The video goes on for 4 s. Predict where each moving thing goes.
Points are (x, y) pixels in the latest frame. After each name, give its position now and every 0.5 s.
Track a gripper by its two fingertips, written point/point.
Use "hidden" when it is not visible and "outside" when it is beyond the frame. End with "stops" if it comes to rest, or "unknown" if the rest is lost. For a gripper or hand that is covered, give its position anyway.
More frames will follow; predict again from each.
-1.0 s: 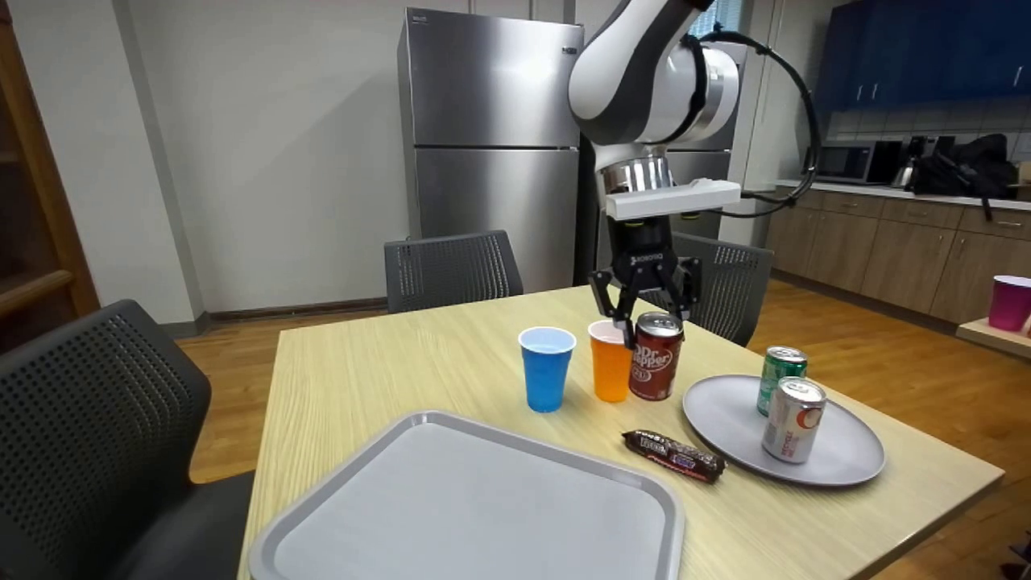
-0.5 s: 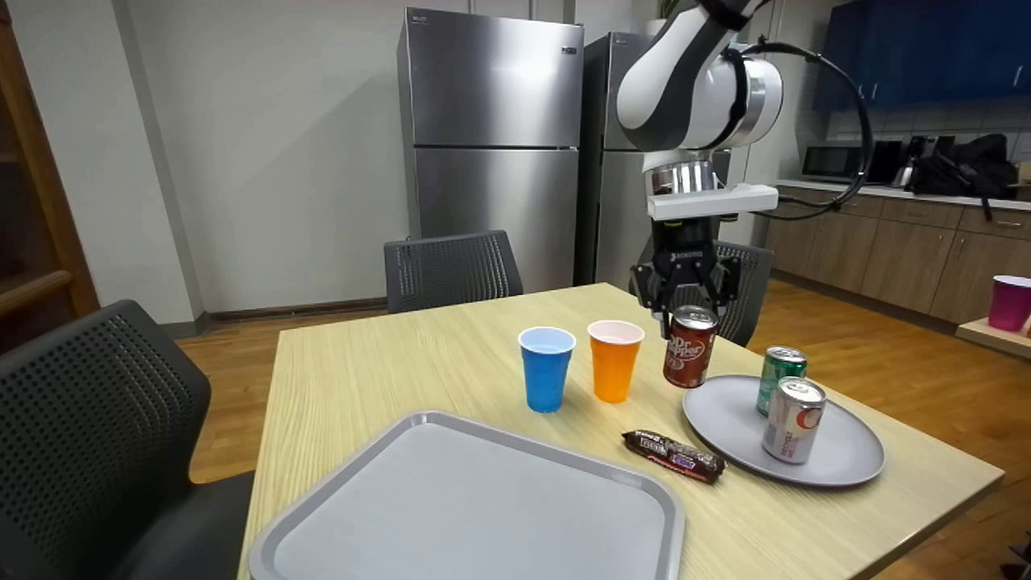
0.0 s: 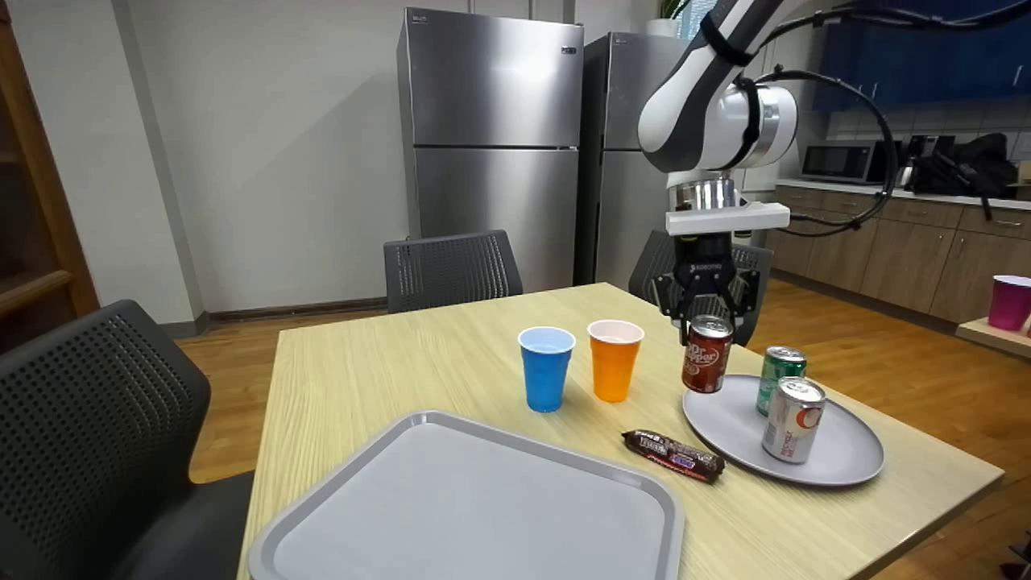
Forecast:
dark red Dr Pepper can: (707, 354) (710, 367) (714, 376) (720, 381) (725, 387) stops
gripper: (730, 344)/(688, 346) (734, 358)/(693, 358) (737, 368)/(696, 367) (743, 371)/(702, 370) (754, 369)/(700, 368) (757, 361)/(696, 360) (746, 334)/(686, 331) (723, 308)/(662, 305) (685, 294)/(623, 295)

